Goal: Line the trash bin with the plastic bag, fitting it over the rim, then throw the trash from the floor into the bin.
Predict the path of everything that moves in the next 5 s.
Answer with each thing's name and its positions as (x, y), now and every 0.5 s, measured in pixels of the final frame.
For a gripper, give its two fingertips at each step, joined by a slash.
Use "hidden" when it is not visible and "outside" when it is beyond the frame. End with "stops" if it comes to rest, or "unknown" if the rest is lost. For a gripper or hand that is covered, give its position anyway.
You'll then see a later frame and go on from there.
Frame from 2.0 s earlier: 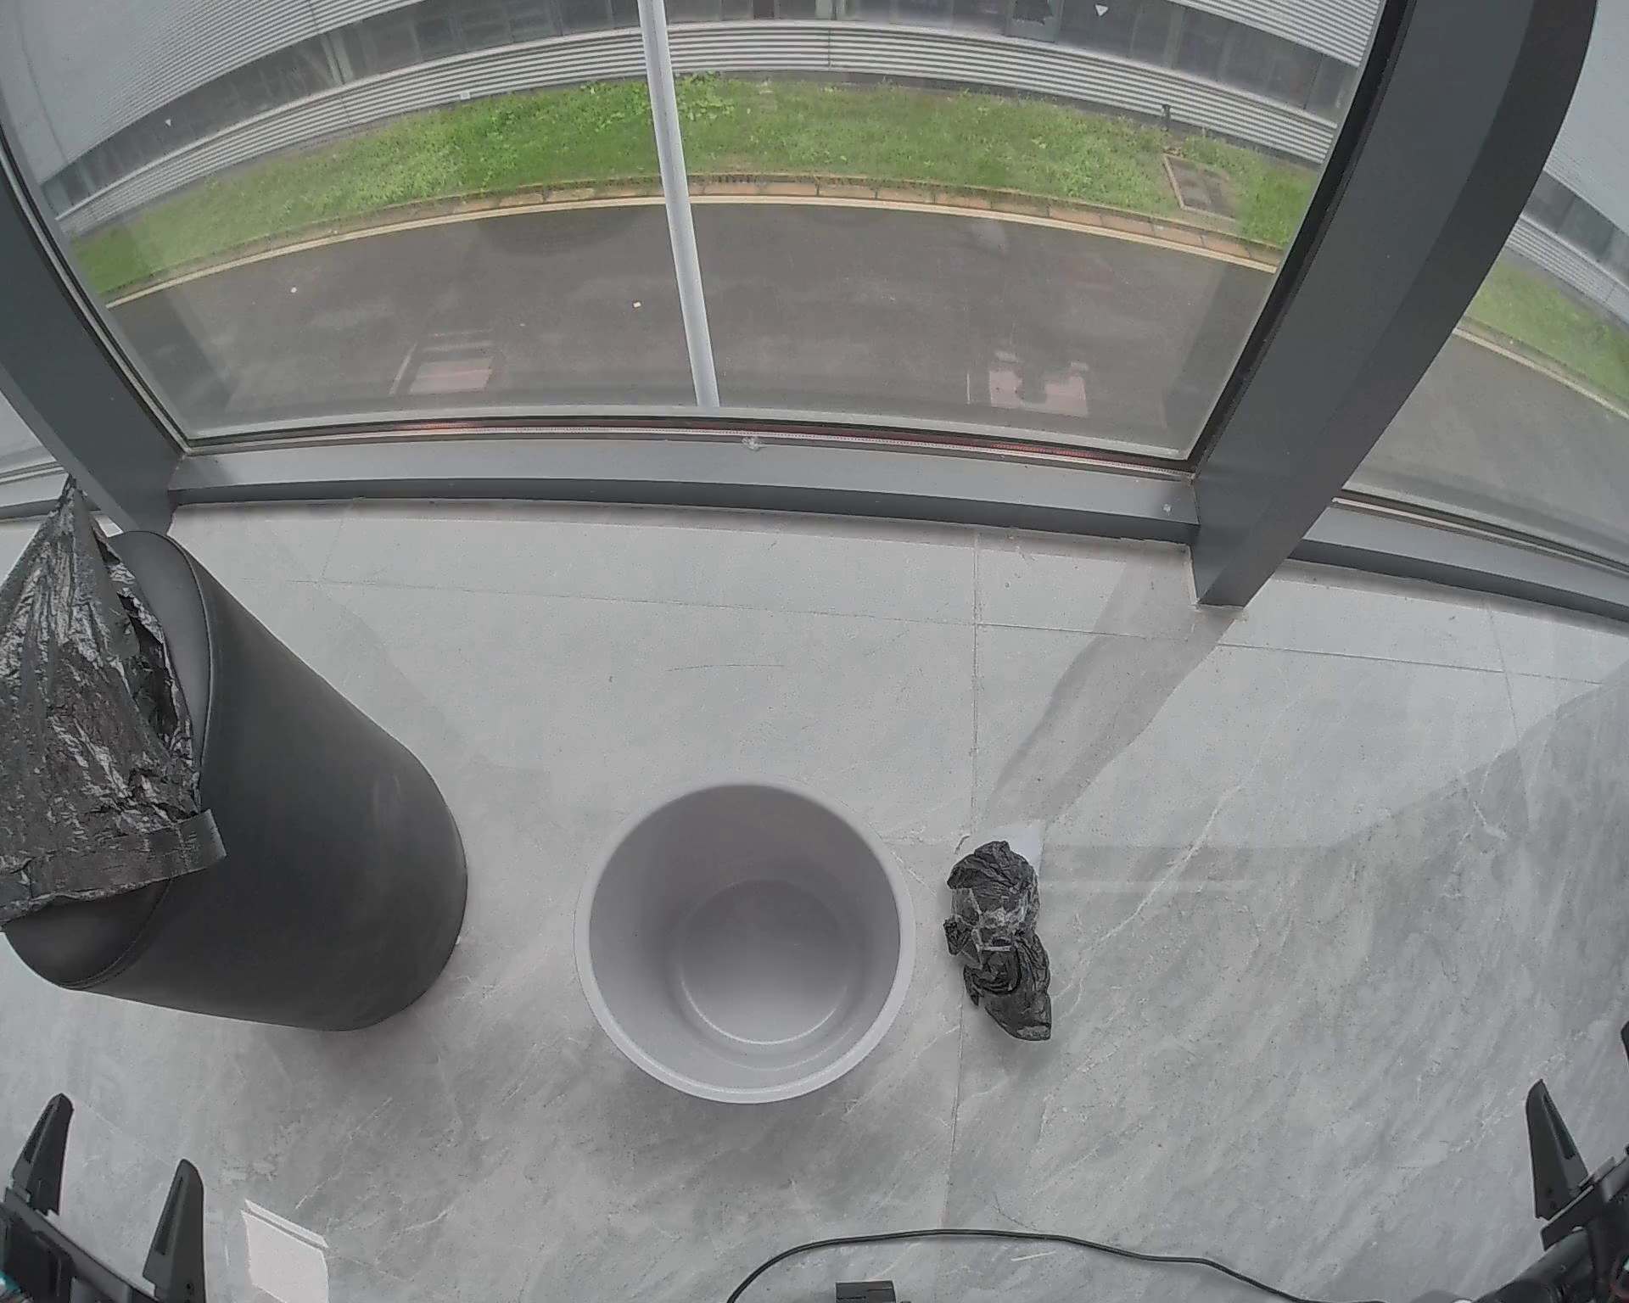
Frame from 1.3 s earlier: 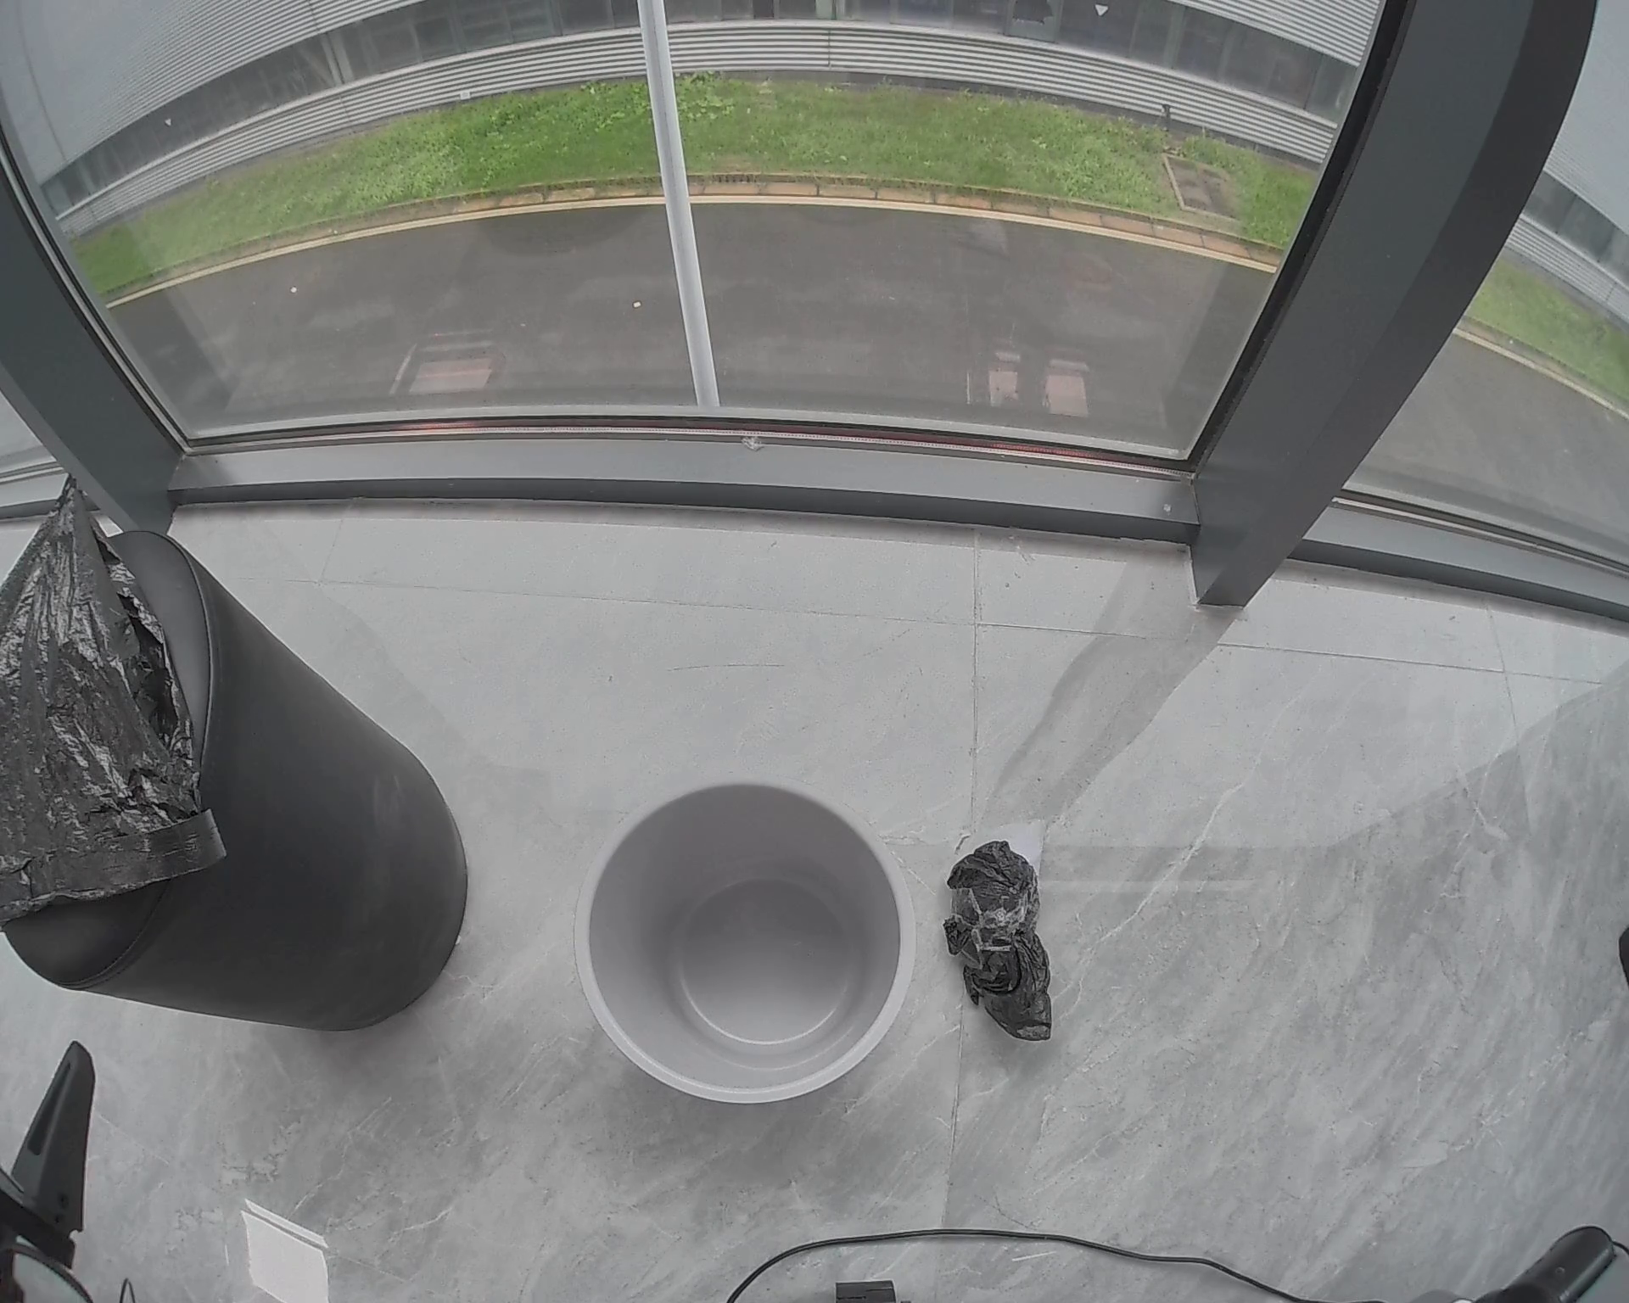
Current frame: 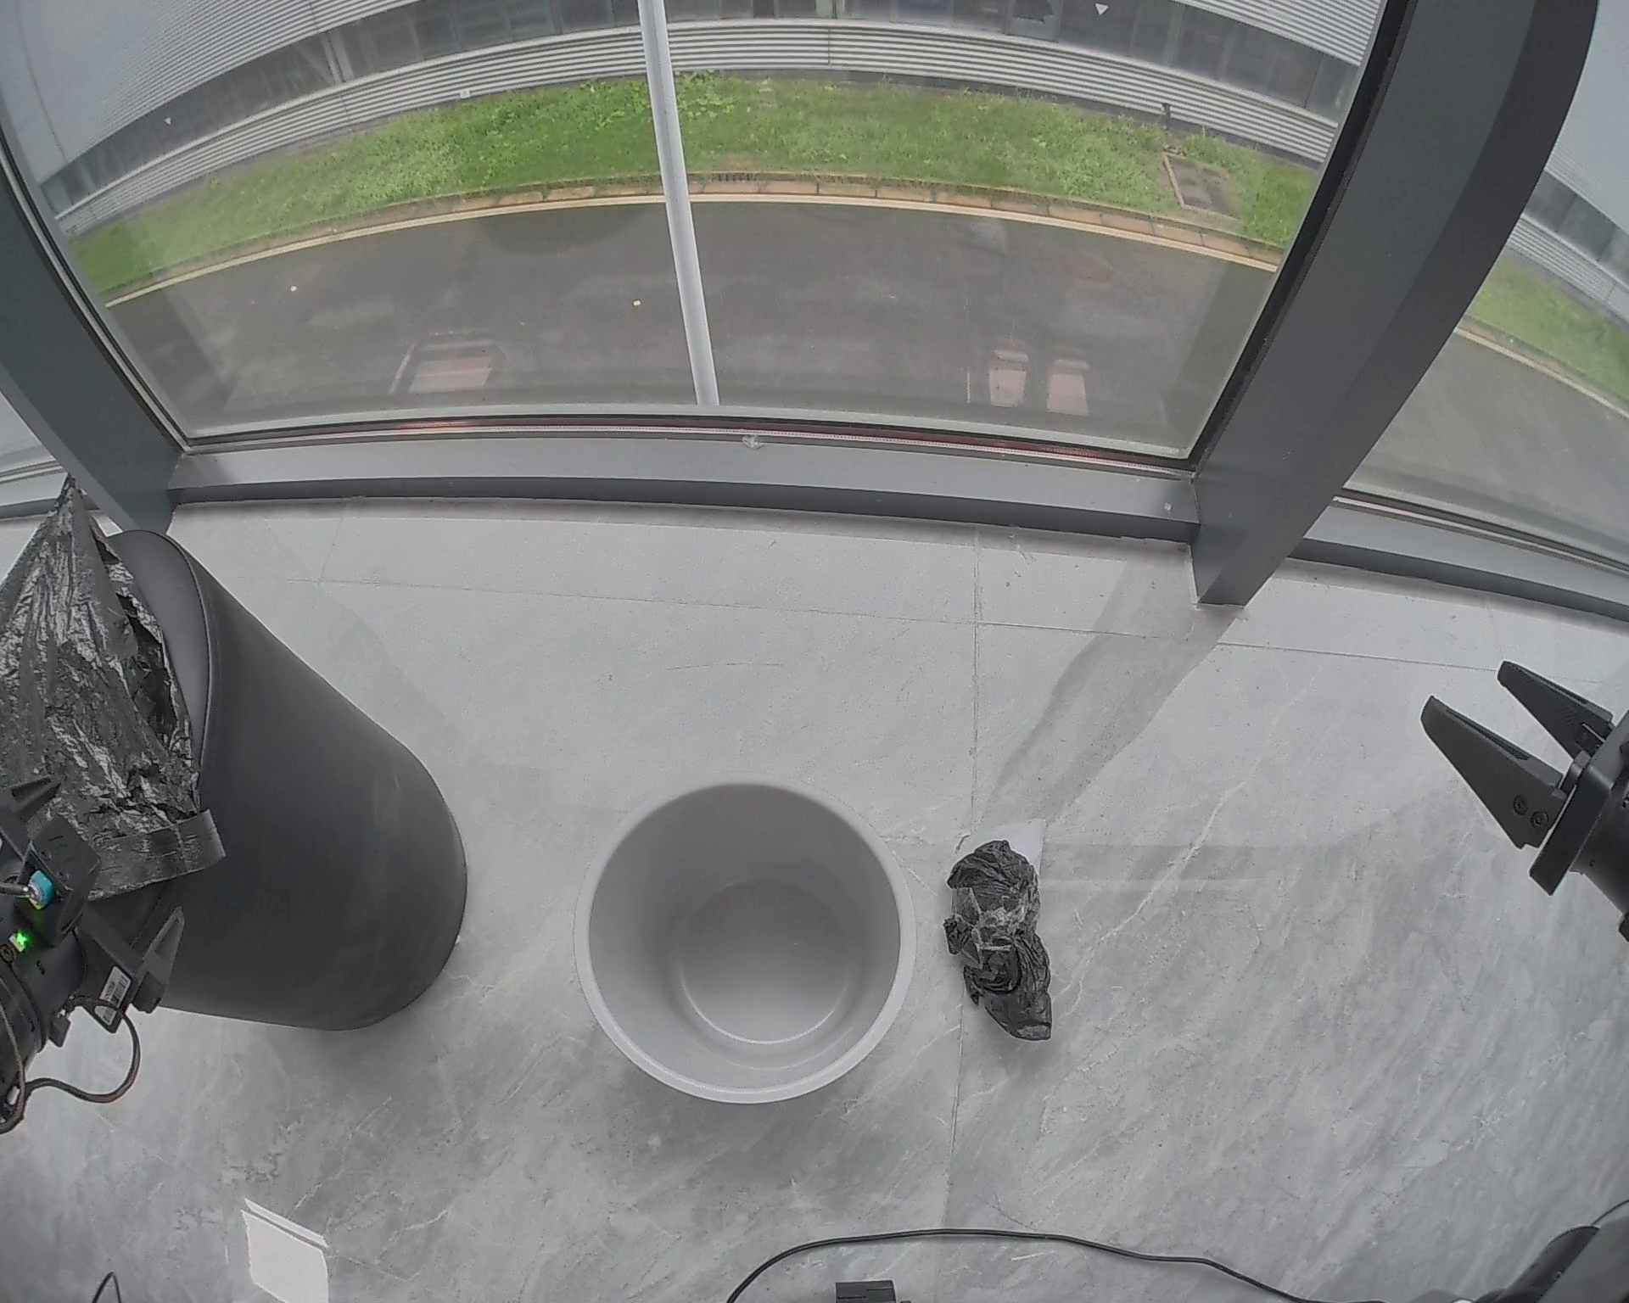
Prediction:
black plastic bag: (86, 733) (86, 733) (86, 729) (83, 709) (77, 691) (93, 697) (217, 718) (367, 741) (517, 764) (566, 695) (589, 604)
robot's left gripper: (68, 796)/(181, 918) (79, 775)/(190, 893) (92, 747)/(201, 860) (138, 796)/(147, 805) (148, 777)/(153, 780) (149, 668)/(153, 665) (262, 691)/(261, 684) (403, 783)/(402, 775) (528, 670)/(529, 661) (589, 571)/(591, 560) (582, 522)/(585, 510)
robot's right gripper: (1436, 707)/(1506, 673) (1428, 716)/(1499, 682) (1424, 723)/(1495, 688) (1423, 725)/(1495, 690) (1421, 730)/(1493, 694) (1411, 744)/(1485, 706) (1399, 762)/(1474, 722) (1293, 884)/(1374, 811) (1108, 862)/(1223, 807) (870, 919)/(1013, 848) (746, 1018)/(897, 933)

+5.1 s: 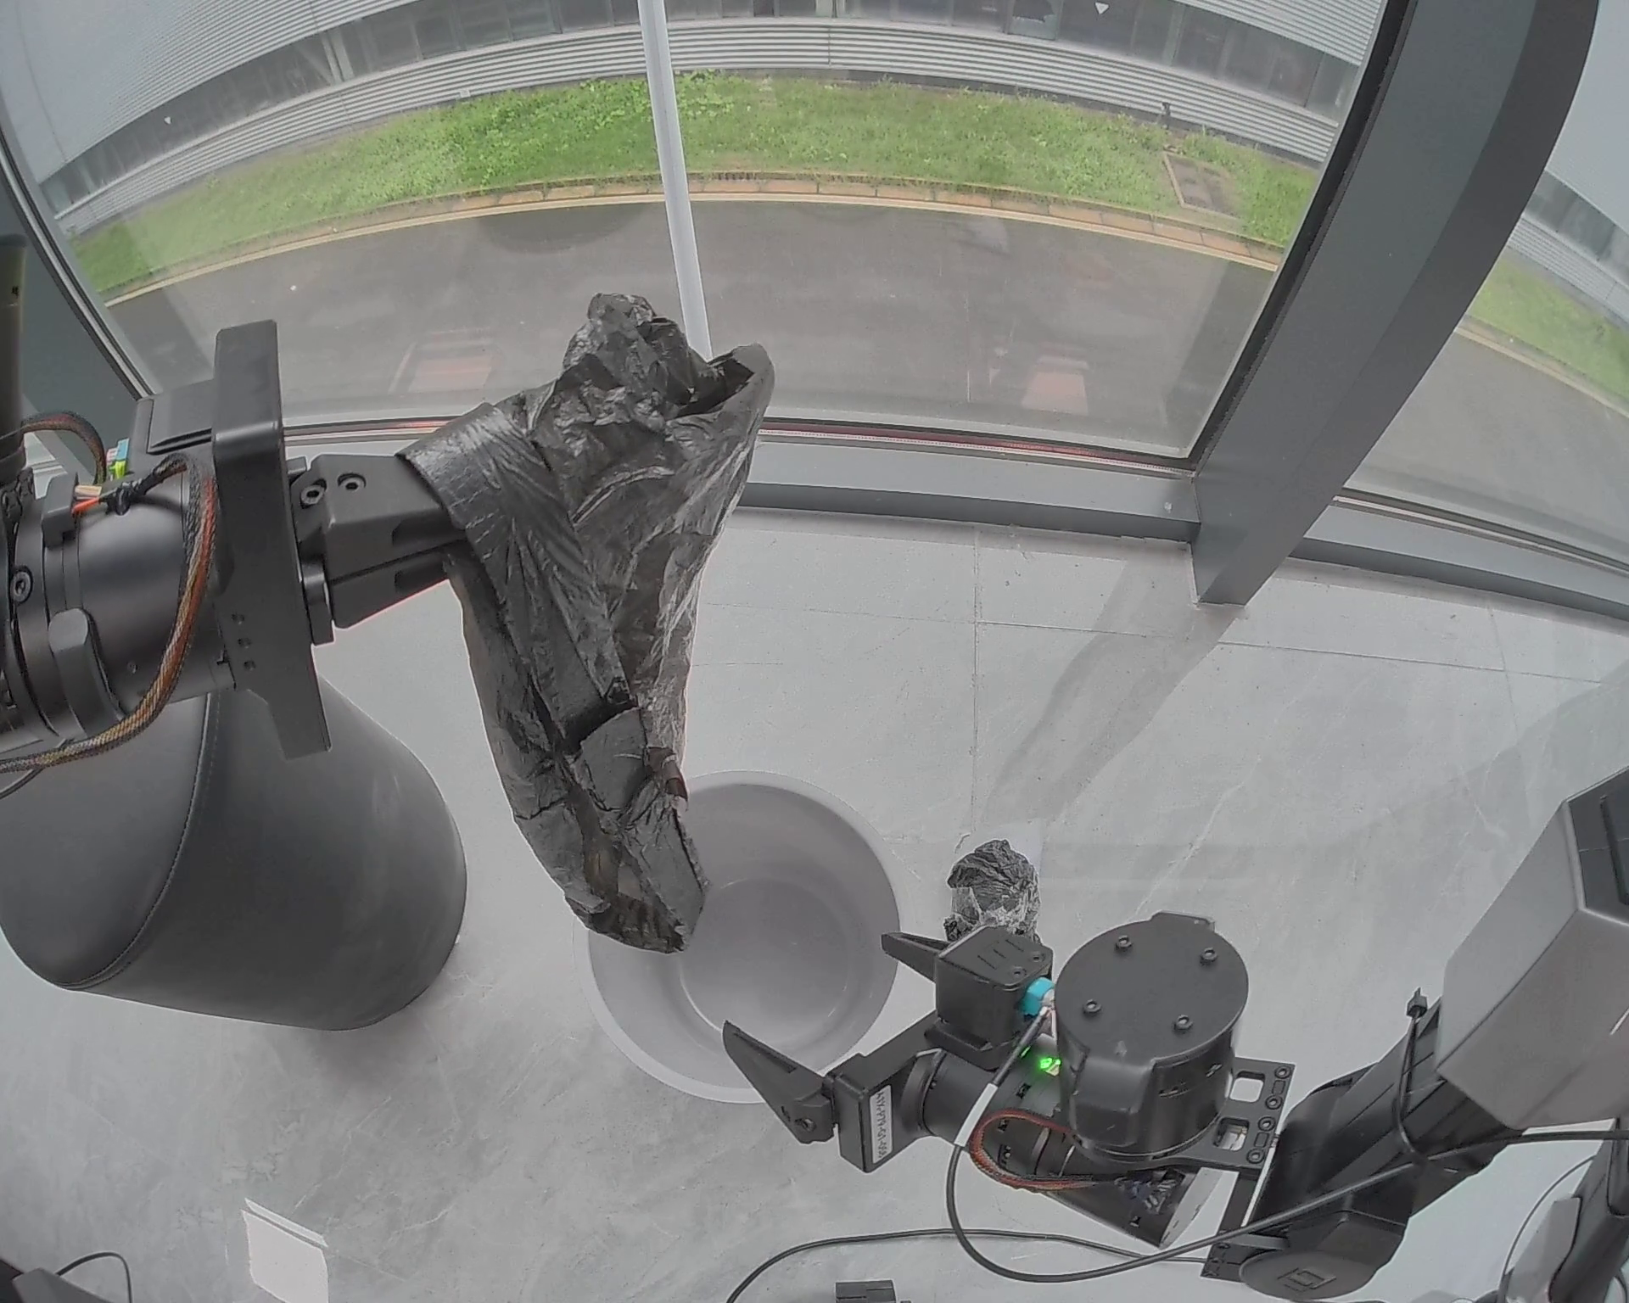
black plastic bag: (593, 585) (587, 587) (580, 589) (577, 593) (608, 688) (674, 895) (709, 985) (694, 931) (686, 884) (690, 855) (683, 863)
robot's left gripper: (583, 519)/(586, 507) (587, 516)/(589, 505) (571, 509)/(573, 497) (562, 504)/(564, 492) (536, 542)/(538, 532) (492, 782)/(496, 777) (507, 881)/(511, 878) (526, 833)/(530, 829) (539, 762)/(542, 758) (558, 750)/(561, 746) (536, 755)/(540, 751)
robot's right gripper: (732, 1031)/(883, 946) (685, 965)/(836, 895) (677, 920)/(819, 858) (728, 895)/(761, 881) (770, 959)/(776, 955) (840, 1135)/(845, 1130) (842, 1092)/(847, 1087) (791, 1013)/(796, 1010) (770, 940)/(775, 938) (779, 909)/(784, 906) (767, 901)/(772, 898)

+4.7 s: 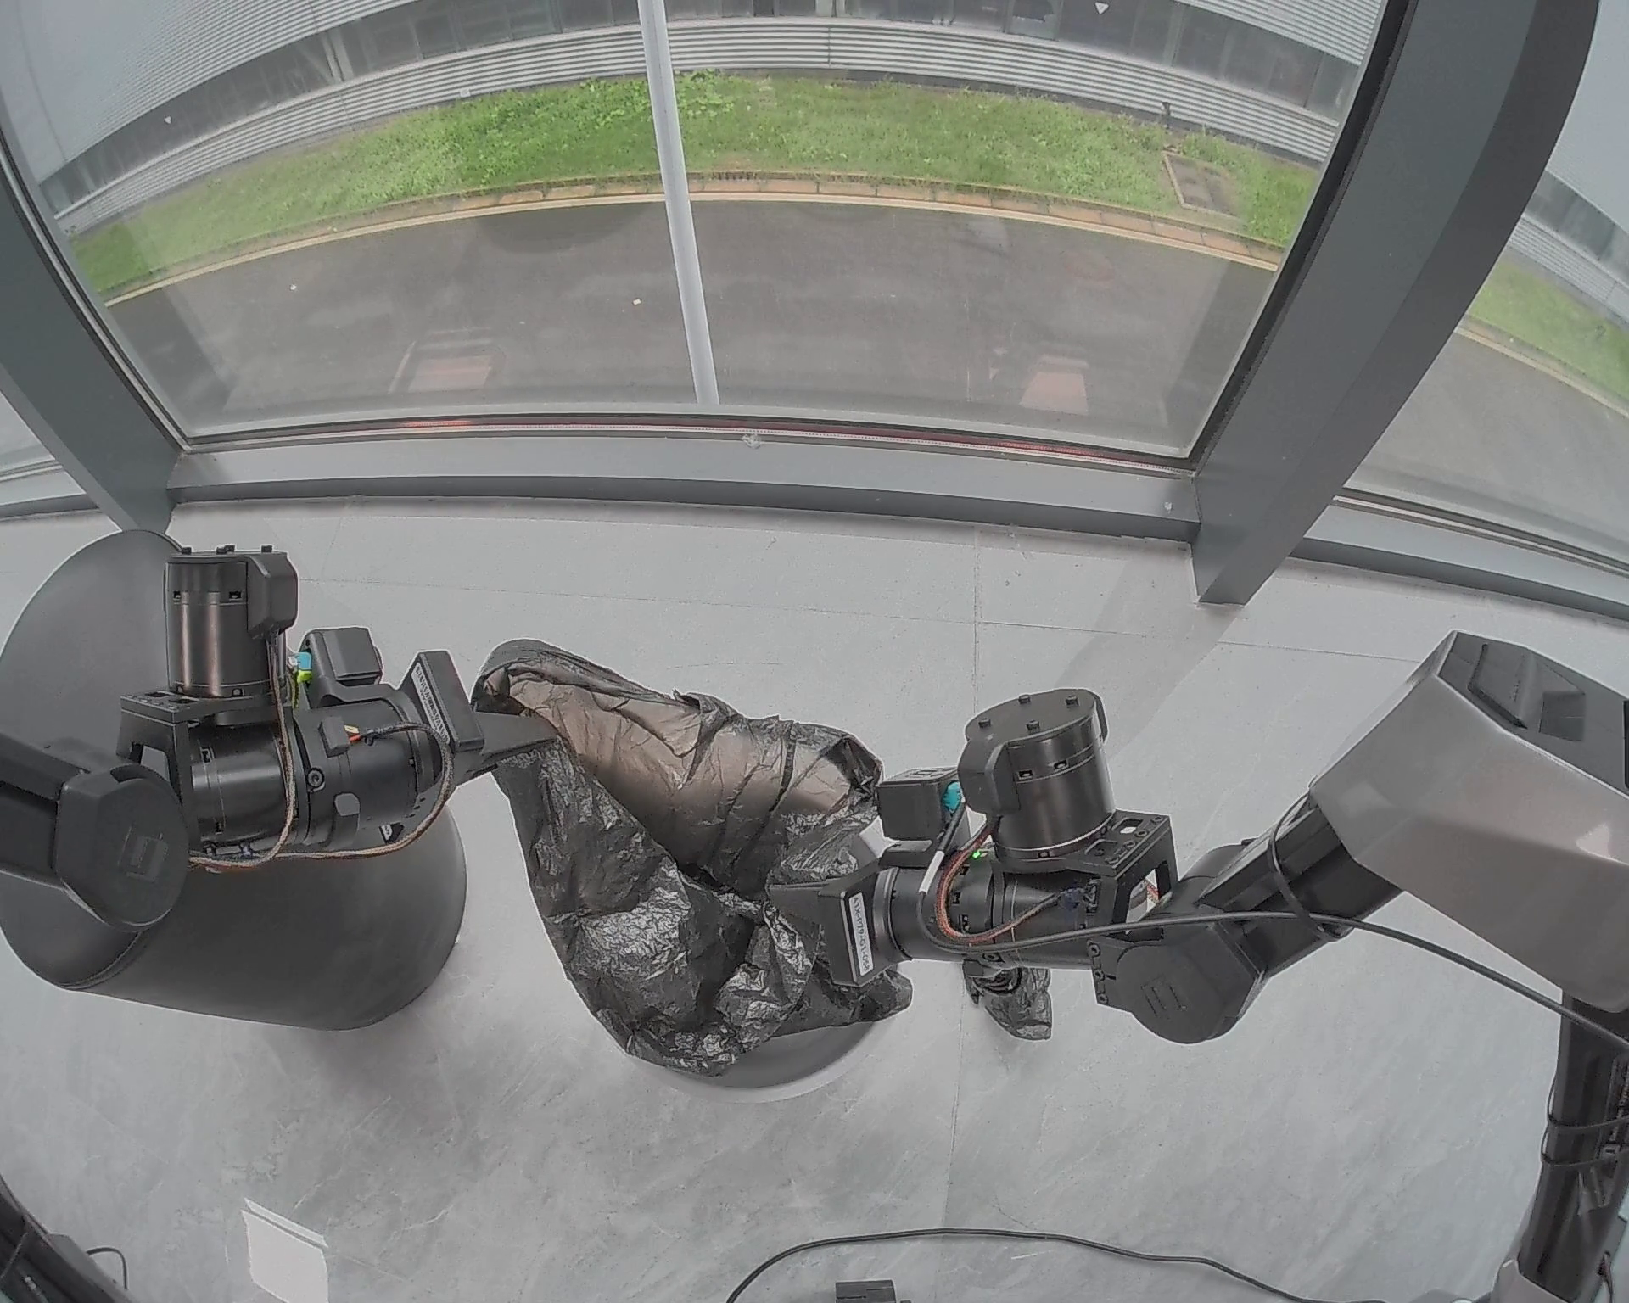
black plastic bag: (687, 853) (680, 870) (707, 932) (737, 967) (760, 973) (765, 972) (763, 974) (750, 970) (735, 968) (728, 966) (723, 957)
robot's left gripper: (553, 748)/(557, 744) (531, 769)/(535, 766) (560, 914)/(564, 911) (584, 956)/(587, 953) (596, 982)/(600, 979) (607, 996)/(611, 993) (605, 1005)/(609, 1002) (589, 983)/(593, 981) (587, 980)/(591, 977) stops
robot's right gripper: (777, 897)/(782, 895) (771, 920)/(776, 918) (825, 981)/(830, 978) (879, 987)/(883, 984) (930, 962)/(934, 959) (937, 961)/(942, 959) (940, 956)/(944, 954) (899, 978)/(977, 941) (894, 916)/(1006, 850) (771, 925)/(880, 833) (743, 893)/(850, 805)

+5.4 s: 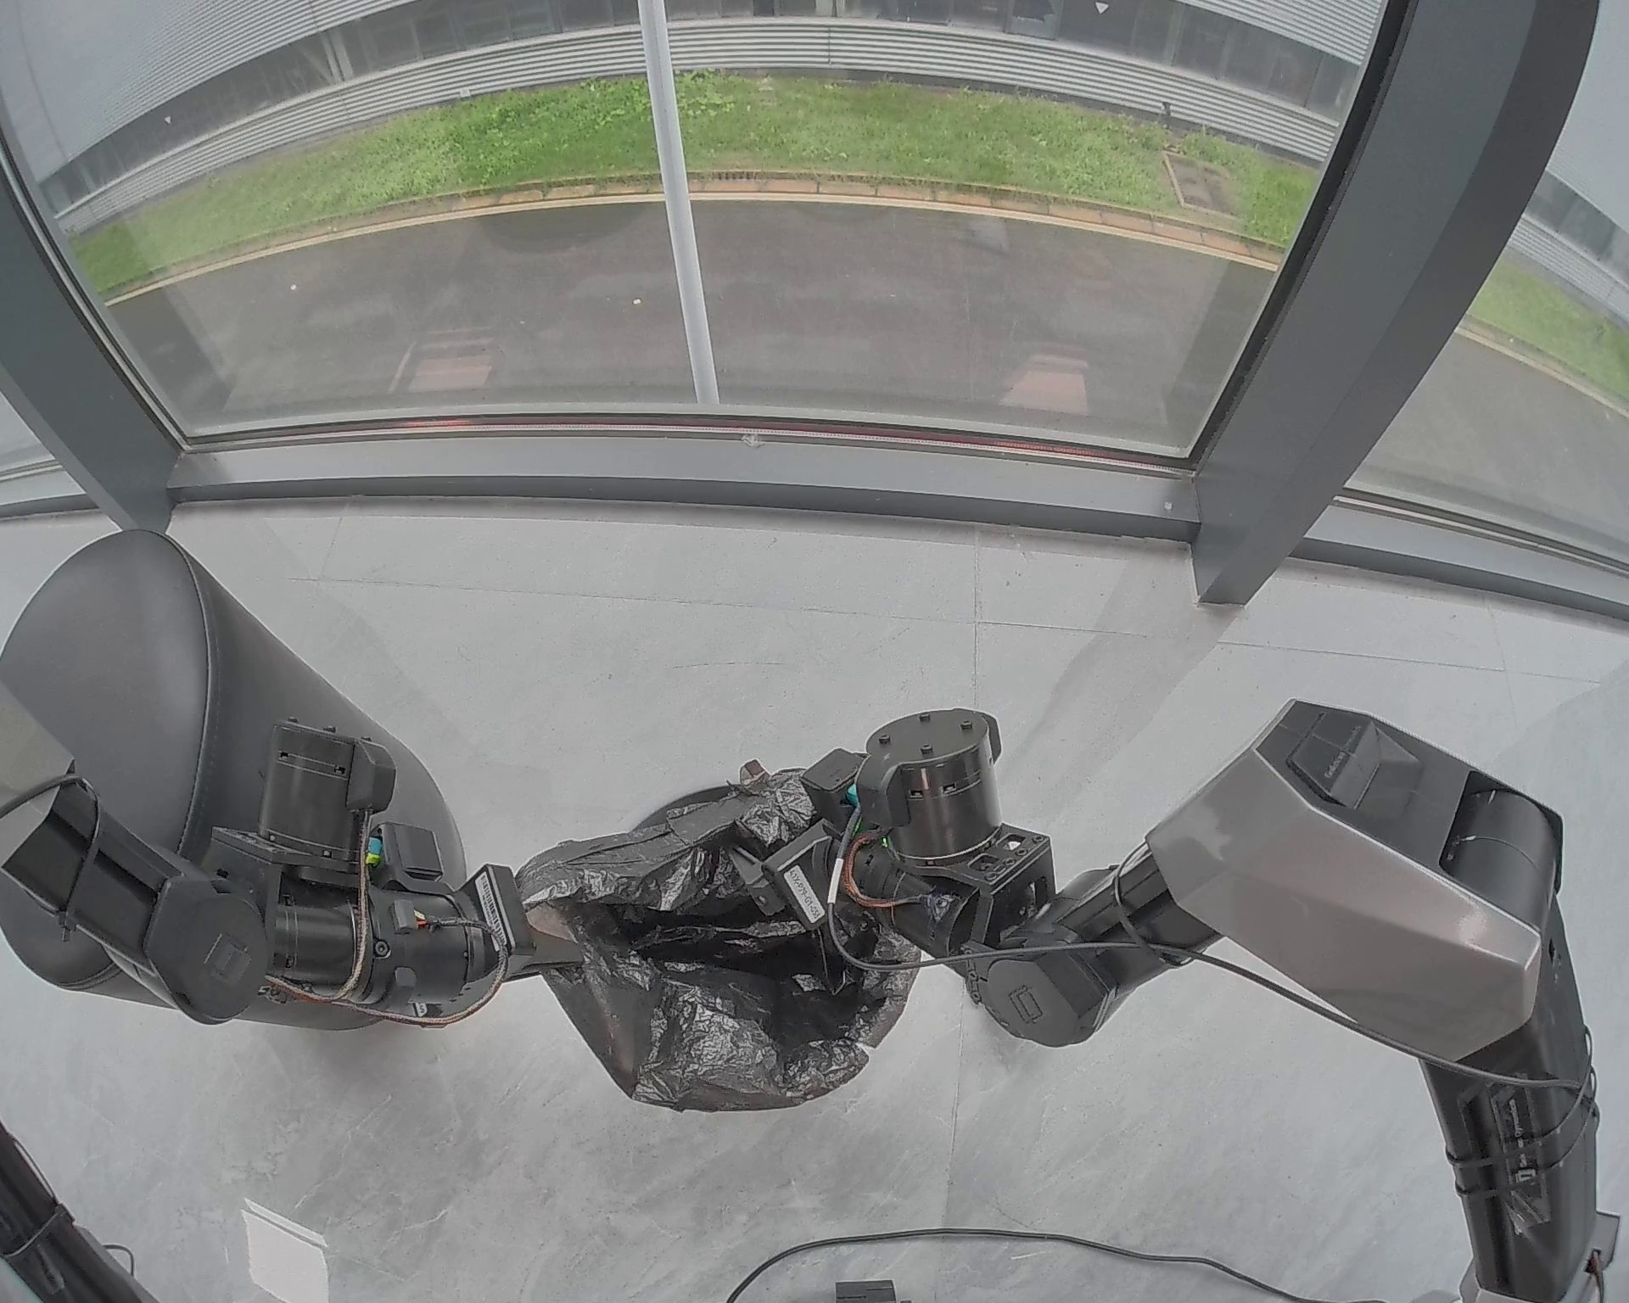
robot's left gripper: (581, 967)/(585, 964) (578, 969)/(582, 966) (546, 967)/(550, 965) (551, 946)/(555, 944) (539, 989)/(543, 988) (543, 1001)/(547, 1000) (549, 984)/(553, 983) (554, 996)/(558, 995) (565, 990)/(569, 988) (560, 998)/(566, 996) (514, 997)/(599, 964)
robot's right gripper: (738, 848)/(847, 768) (736, 805)/(852, 730) (736, 766)/(855, 698) (733, 757)/(851, 691) (739, 756)/(856, 693) (736, 756)/(853, 693) stops

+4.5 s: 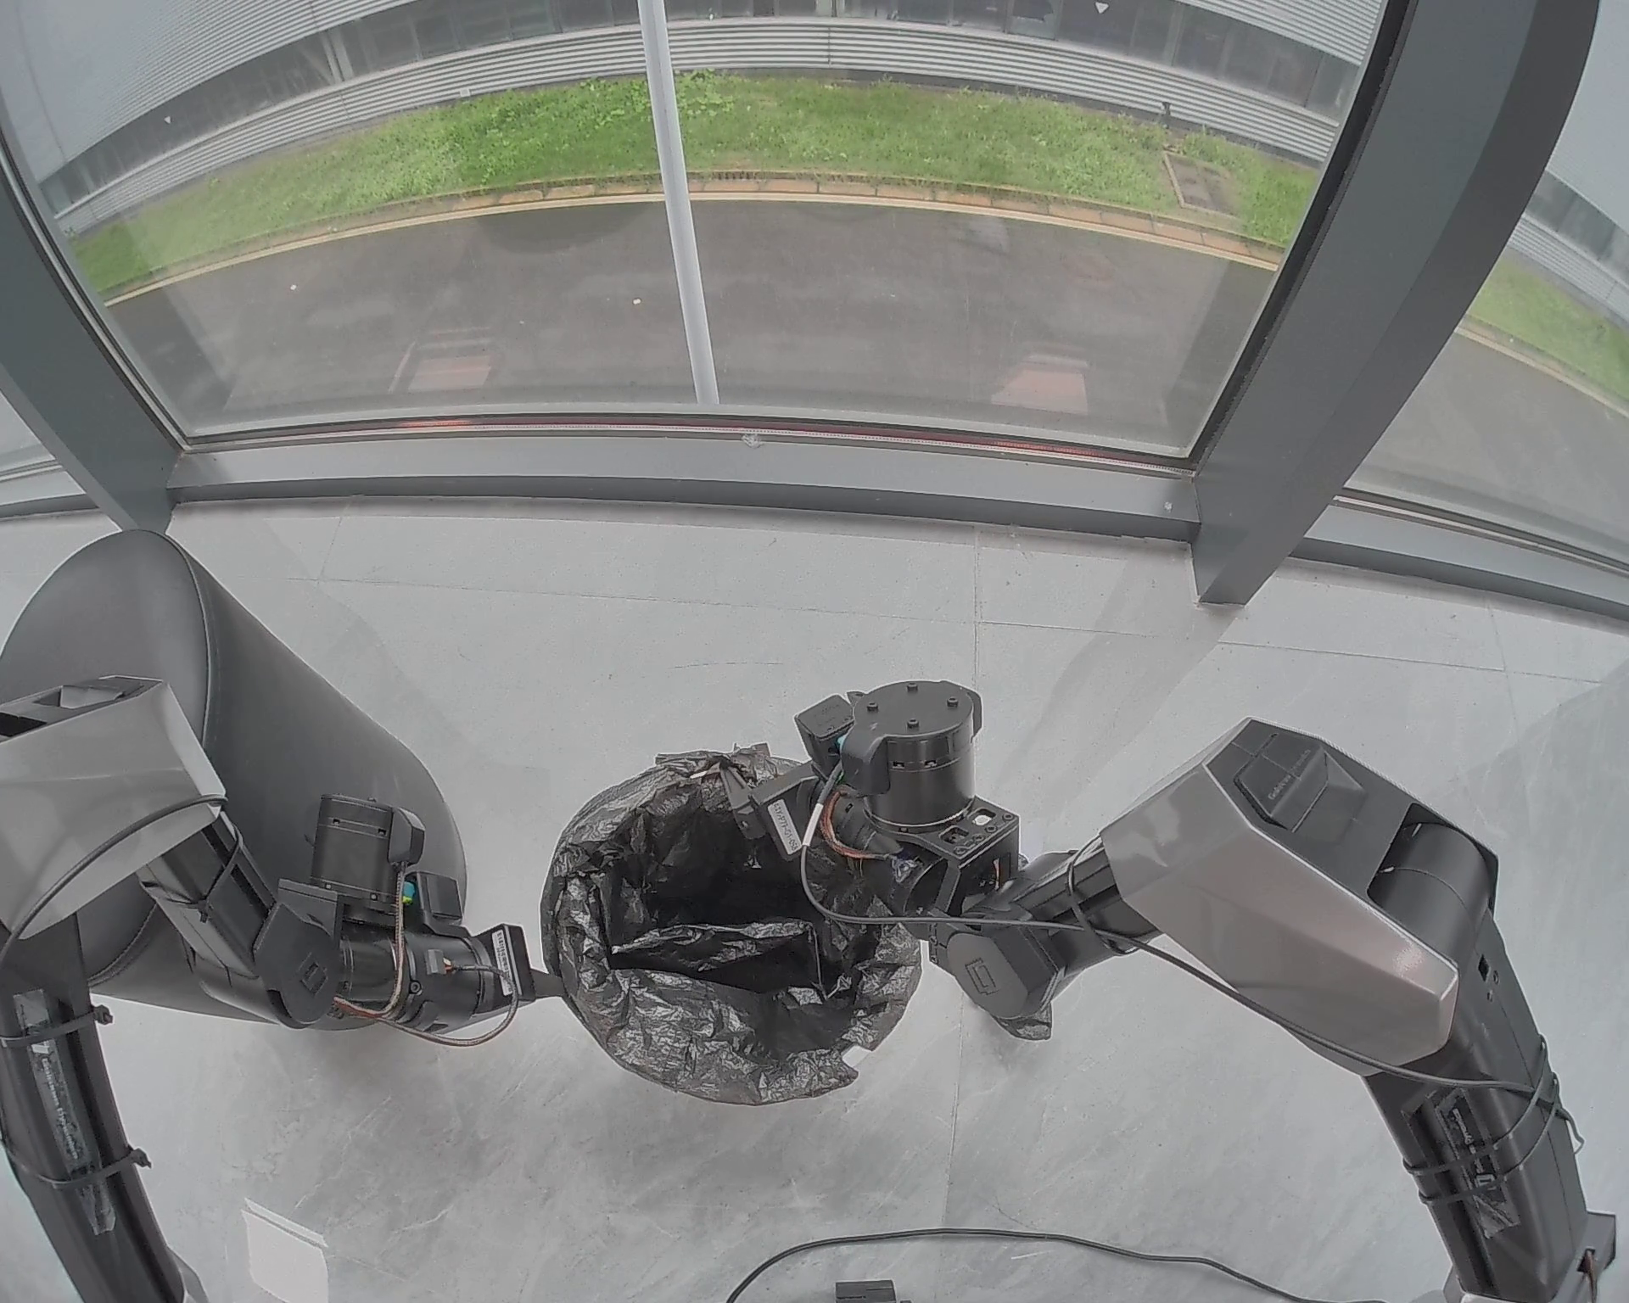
black plastic bag: (733, 929) (747, 935) (756, 940) stops
robot's left gripper: (560, 998)/(566, 996) (514, 997)/(599, 964) (495, 976)/(580, 942) (507, 963)/(591, 928) (514, 918)/(598, 890) (526, 896)/(625, 908) (556, 932)/(654, 946) (545, 905)/(641, 902) (525, 878)/(617, 867) (517, 878)/(605, 862) (523, 902)/(611, 886)
robot's right gripper: (733, 768)/(850, 706) (732, 768)/(849, 705) (740, 770)/(859, 707) (738, 801)/(860, 732) (743, 811)/(875, 745) (768, 814)/(906, 751) (808, 806)/(945, 751) (830, 797)/(965, 745) stops

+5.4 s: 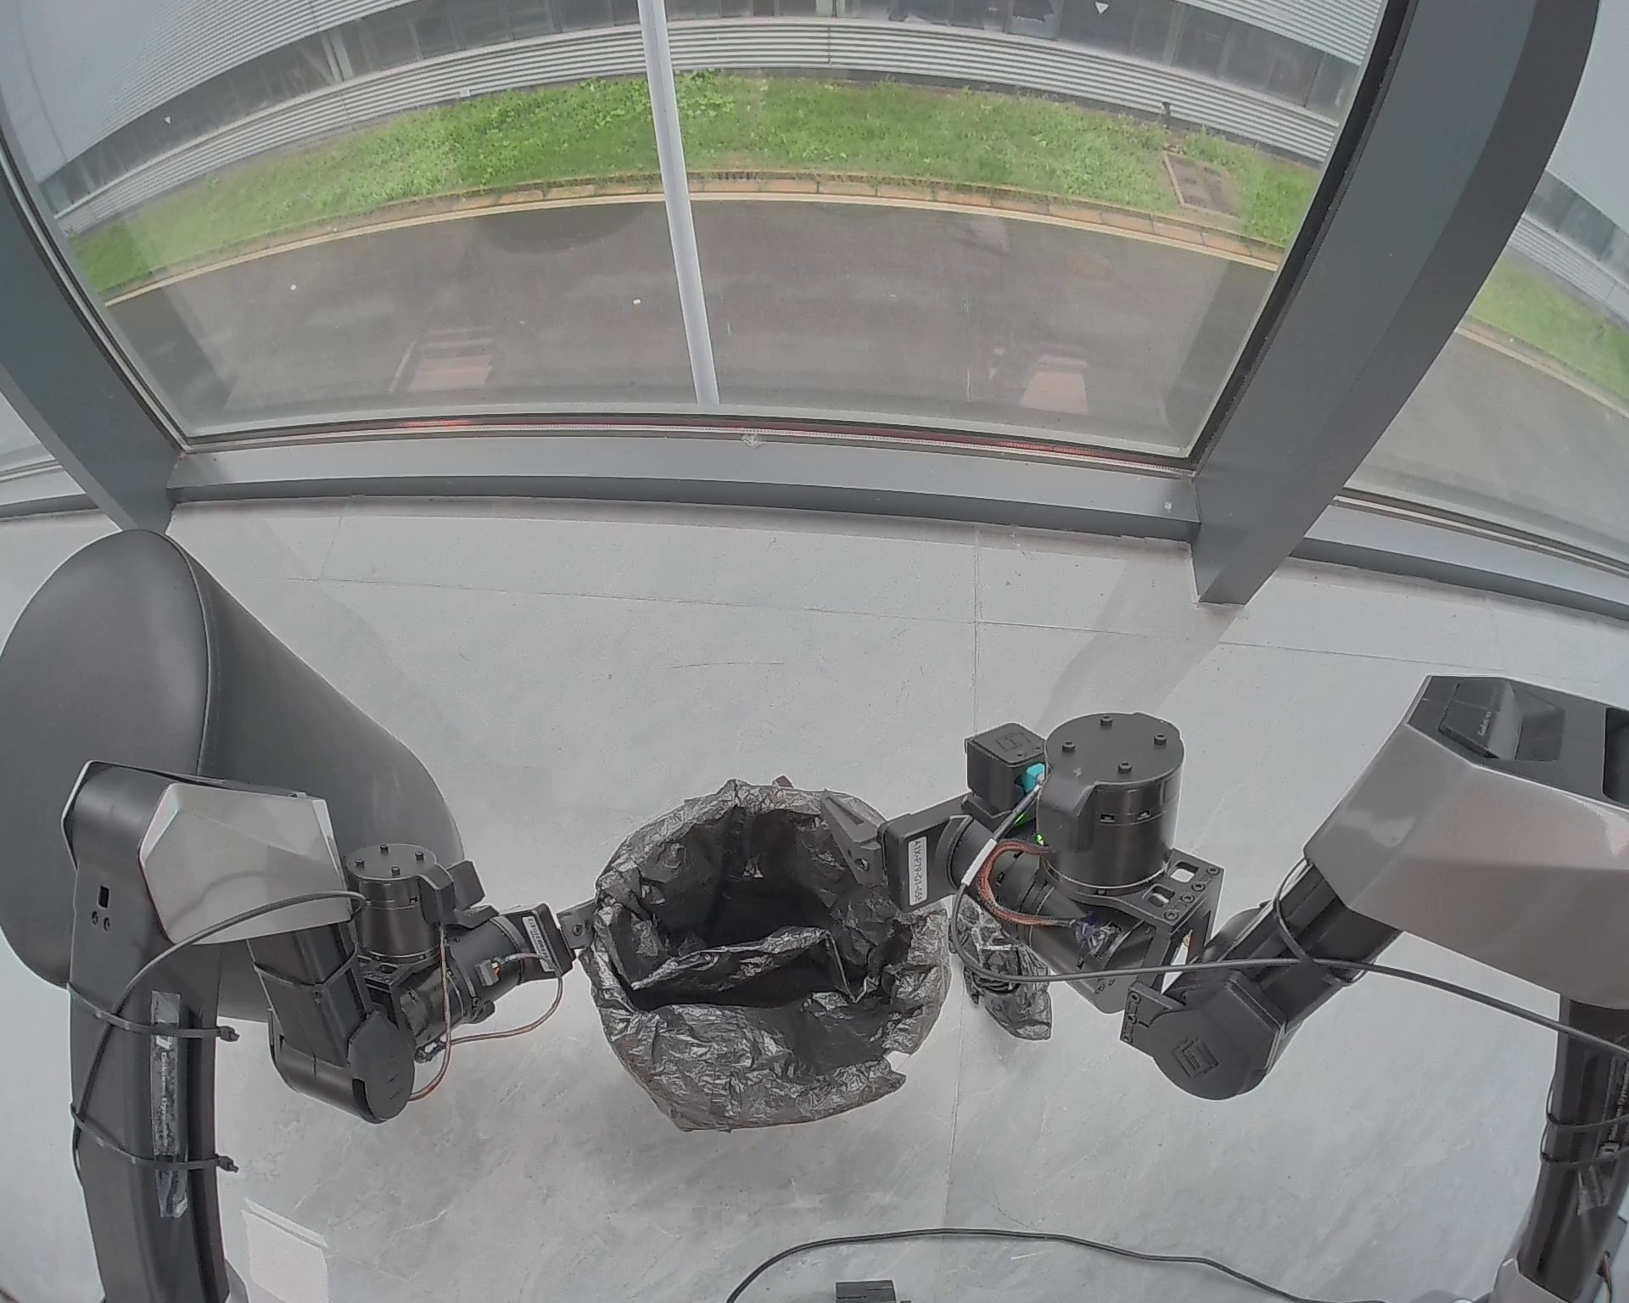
robot's left gripper: (529, 925)/(615, 910) (499, 917)/(589, 901) (485, 910)/(579, 897) (471, 905)/(567, 894) (475, 918)/(571, 907) (505, 958)/(605, 956) (510, 1029)/(628, 1031) (537, 1102)/(662, 1090) (606, 999)/(736, 958) (605, 1025)/(733, 990) (588, 1049)/(716, 1029)
robot's right gripper: (832, 798)/(966, 751) (831, 804)/(964, 758) (834, 832)/(962, 785) (857, 878)/(978, 827) (888, 897)/(1005, 848) (846, 899)/(969, 849) (852, 787)/(985, 761) (883, 741)/(1015, 725) stops

